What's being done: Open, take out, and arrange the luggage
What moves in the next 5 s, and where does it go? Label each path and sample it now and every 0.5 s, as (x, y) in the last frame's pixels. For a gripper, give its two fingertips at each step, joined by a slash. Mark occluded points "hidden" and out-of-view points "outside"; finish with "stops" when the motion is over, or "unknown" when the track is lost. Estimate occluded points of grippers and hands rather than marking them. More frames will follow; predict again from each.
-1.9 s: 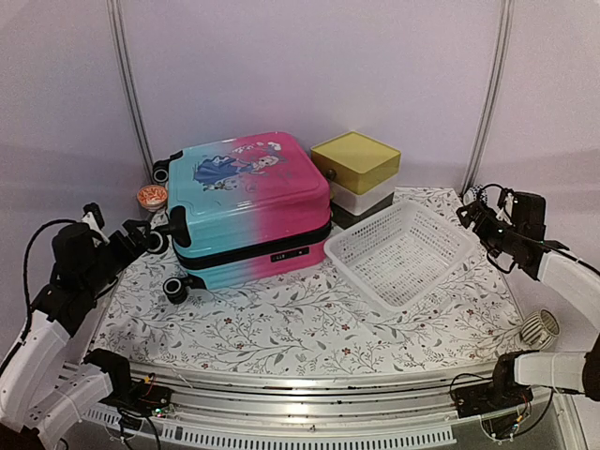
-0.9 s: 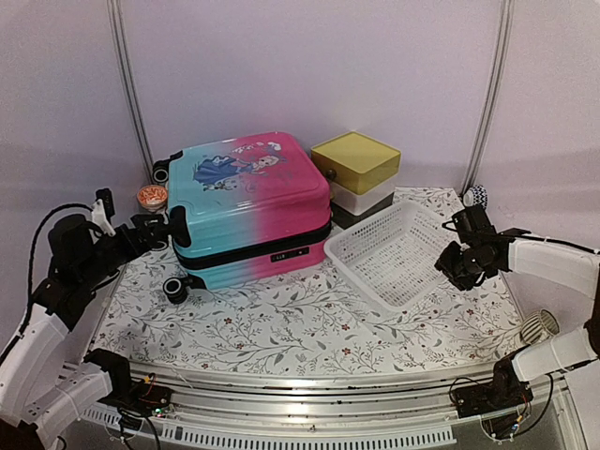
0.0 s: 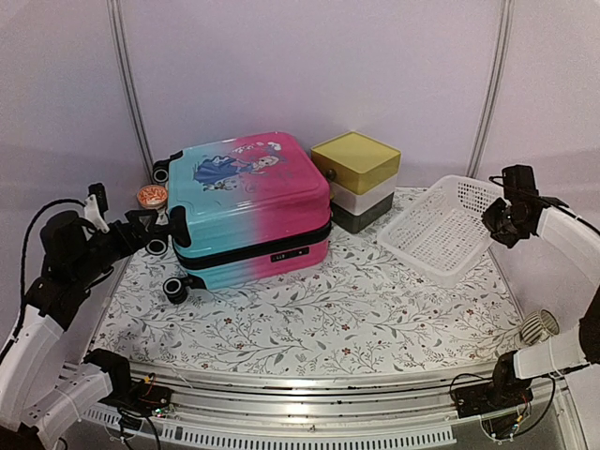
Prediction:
pink and teal suitcase: (248, 212) (248, 212) (252, 214) (258, 220) (261, 236) (261, 236) (261, 236) (261, 236) (261, 236) (259, 238) (253, 244)
robot's left gripper: (134, 225)/(158, 213) (141, 217)/(168, 207) (165, 223)/(189, 221) (224, 258)/(238, 264) (289, 295)/(310, 313) (195, 218)/(224, 228) (147, 231)/(181, 228) (140, 231)/(175, 228) (134, 235)/(165, 234) (145, 247)/(172, 245) (184, 298)/(205, 297)
robot's right gripper: (492, 225)/(495, 228) (469, 206)/(492, 229) (442, 192)/(462, 206) (380, 220)/(394, 219) (346, 244)/(365, 243) (342, 241)/(365, 241) (337, 222)/(360, 225) (334, 219)/(358, 227) (330, 212)/(354, 221) (312, 199)/(336, 213) (307, 188)/(331, 198)

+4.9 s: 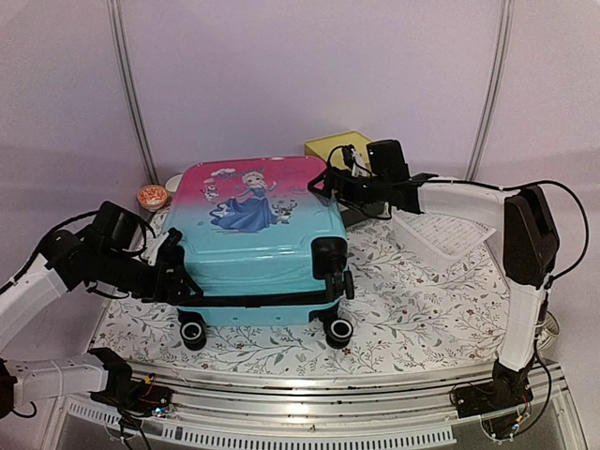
pink and teal suitcase: (253, 244) (253, 244) (253, 244) (253, 244) (253, 244) (287, 250) (328, 257) (309, 257) (270, 258) (262, 259) (259, 259)
yellow, white and grey drawer box: (348, 179) (348, 179) (348, 179) (348, 179) (348, 179) (359, 178) (374, 180) (369, 181) (363, 181) stops
robot's left gripper: (182, 296)/(204, 295) (165, 279)/(193, 278) (119, 233)/(150, 219) (134, 250)/(161, 235) (162, 260)/(184, 247) (197, 267)/(219, 256) (217, 257)/(239, 255) (185, 266)/(210, 260) (167, 270)/(192, 261) (135, 263)/(160, 249) (142, 261)/(171, 251)
robot's right gripper: (306, 188)/(330, 199) (334, 178)/(362, 181) (359, 205)/(389, 204) (364, 215)/(392, 213) (352, 228)/(381, 224) (368, 219)/(401, 217) (371, 217)/(407, 215) (384, 207)/(412, 214) (313, 211)/(343, 212) (310, 230)/(342, 222) (321, 282)/(361, 266)

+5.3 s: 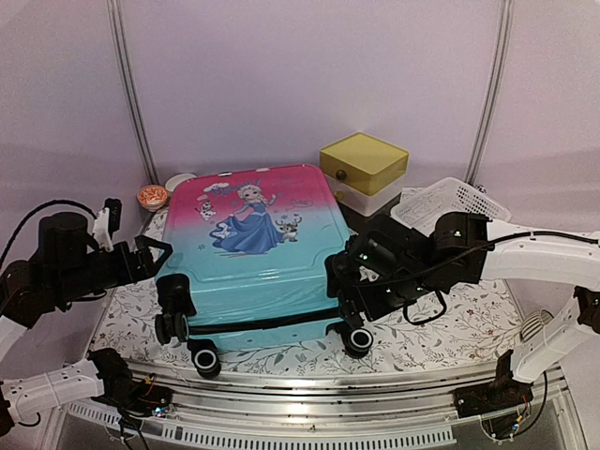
pink and teal suitcase: (259, 259) (256, 250) (251, 237) (253, 232) (257, 230) stops
robot's left gripper: (144, 258)/(172, 249) (145, 263)/(174, 253) (158, 268)/(187, 259) (179, 291)/(198, 286) (221, 292)/(236, 289) (219, 297)/(226, 297) (221, 295)/(228, 298) (219, 291)/(230, 299) (221, 296)/(233, 306) (226, 300)/(226, 300) (228, 303)/(228, 303)
robot's right gripper: (340, 314)/(381, 295) (337, 279)/(372, 268) (344, 215)/(378, 213) (325, 213)/(362, 204) (304, 256)/(337, 244) (298, 262)/(328, 249) (295, 258)/(324, 245) (293, 256)/(322, 243) (292, 256)/(321, 242) (292, 256)/(321, 242) (289, 260)/(318, 246)

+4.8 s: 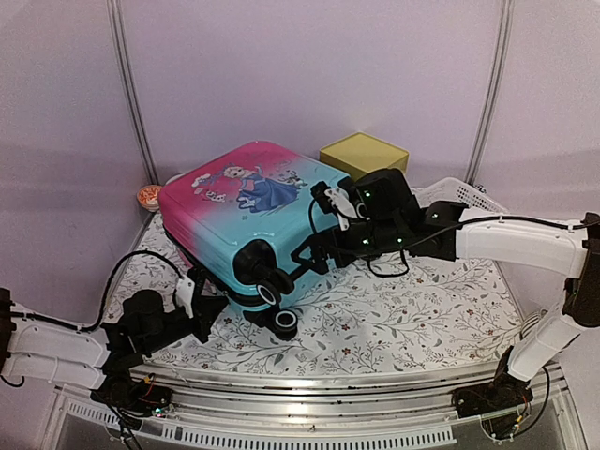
robot's left gripper: (226, 300)/(226, 300) (234, 309)/(234, 309) (263, 311)/(263, 311) (266, 310)/(268, 311) (264, 300)/(272, 309) (246, 293)/(255, 304) (224, 281)/(234, 287) (222, 278)/(234, 282) (223, 283)/(237, 285) (227, 287)/(242, 289) (228, 287)/(242, 290)
robot's right gripper: (292, 258)/(321, 244) (280, 267)/(302, 256) (272, 275)/(292, 266) (295, 284)/(319, 272) (311, 267)/(339, 250) (311, 263)/(341, 244) (303, 298)/(324, 275) (291, 319)/(308, 294) (285, 318)/(300, 298) (271, 318)/(285, 301) (265, 321)/(279, 305)

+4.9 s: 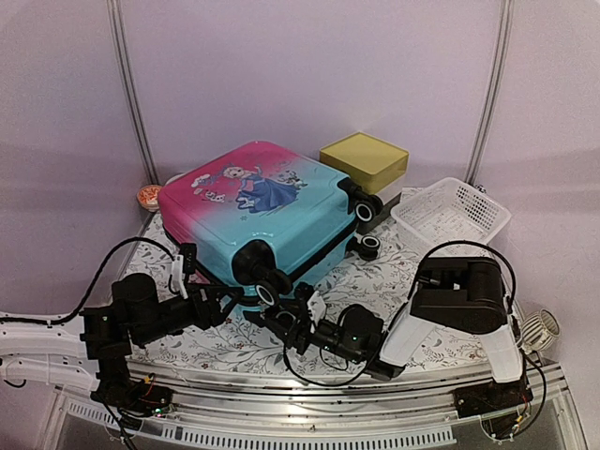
robot's right gripper: (266, 319)/(279, 303) (263, 319)/(276, 304) (262, 315)/(273, 303) (255, 310)/(263, 303) (266, 305)/(268, 304) (285, 298)/(287, 296) (306, 276)/(307, 276) (317, 279)/(323, 275) (286, 302)/(297, 291) (276, 299)/(288, 287) (280, 293)/(286, 287)

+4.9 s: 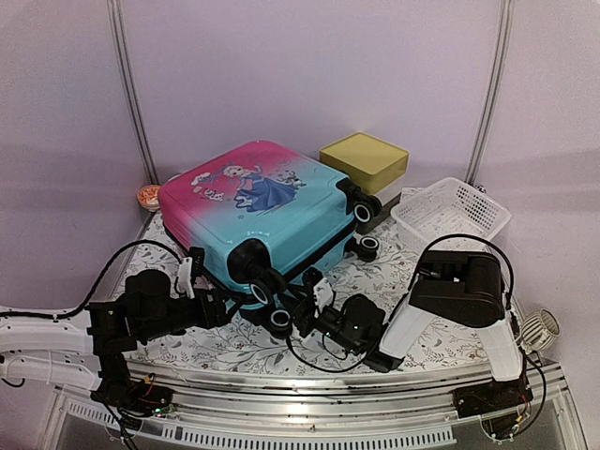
pink and teal suitcase: (257, 227) (257, 227) (258, 227) (258, 228) (259, 228) (259, 228) (259, 228) (259, 228) (260, 227) (265, 221) (268, 217)
robot's left gripper: (228, 295)/(245, 296) (226, 293)/(243, 293) (219, 290)/(235, 288) (218, 290)/(234, 287) (217, 292)/(233, 289) (211, 291)/(234, 287) (206, 276)/(229, 269) (197, 261)/(217, 249) (195, 247)/(214, 230) (187, 220)/(206, 201) (178, 214)/(200, 199)
robot's right gripper: (279, 295)/(288, 287) (296, 284)/(297, 283) (324, 263)/(326, 262) (327, 263)/(331, 261) (336, 264)/(353, 253) (351, 236)/(379, 220) (363, 205)/(387, 192) (358, 202)/(376, 190) (359, 206)/(371, 197) (349, 231)/(367, 222) (341, 237)/(374, 222)

